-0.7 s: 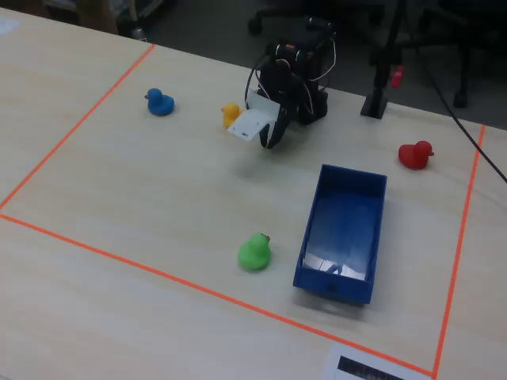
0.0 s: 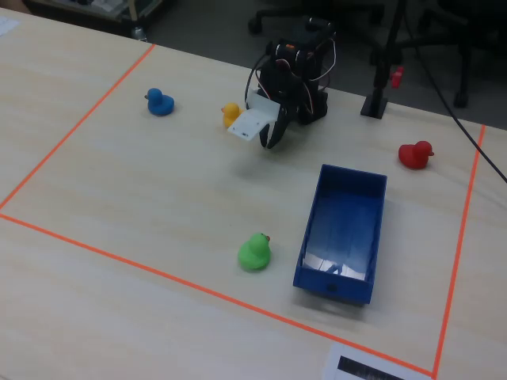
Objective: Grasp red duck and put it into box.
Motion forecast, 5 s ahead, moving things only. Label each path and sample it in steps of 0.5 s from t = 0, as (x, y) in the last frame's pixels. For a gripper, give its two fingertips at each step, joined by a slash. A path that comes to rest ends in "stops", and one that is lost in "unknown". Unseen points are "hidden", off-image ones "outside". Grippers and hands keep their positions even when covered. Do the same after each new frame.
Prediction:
black robot gripper: (265, 146)/(269, 148) (265, 146)/(269, 148) (265, 146)/(269, 148) (263, 141)/(271, 145) (288, 127)/(316, 131) (358, 122)/(401, 120) (399, 124)/(442, 116) (409, 139)/(452, 128) (408, 145)/(451, 133) (406, 148)/(448, 137) (404, 150)/(445, 140)

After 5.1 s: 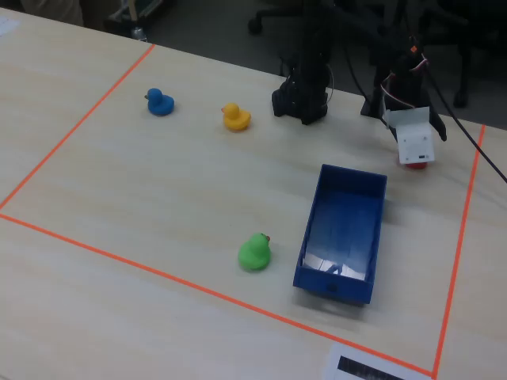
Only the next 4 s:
red duck: (415, 155) (415, 155) (414, 154) (407, 148) (365, 178) (352, 235) (343, 256) (331, 265) (331, 265)
black robot gripper: (403, 150)/(444, 141) (408, 151)/(438, 145) (413, 153)/(432, 148) (405, 144)/(423, 142) (360, 171)/(378, 174) (347, 190)/(384, 194) (310, 174)/(335, 177) (264, 150)/(269, 151) (265, 148)/(270, 150)

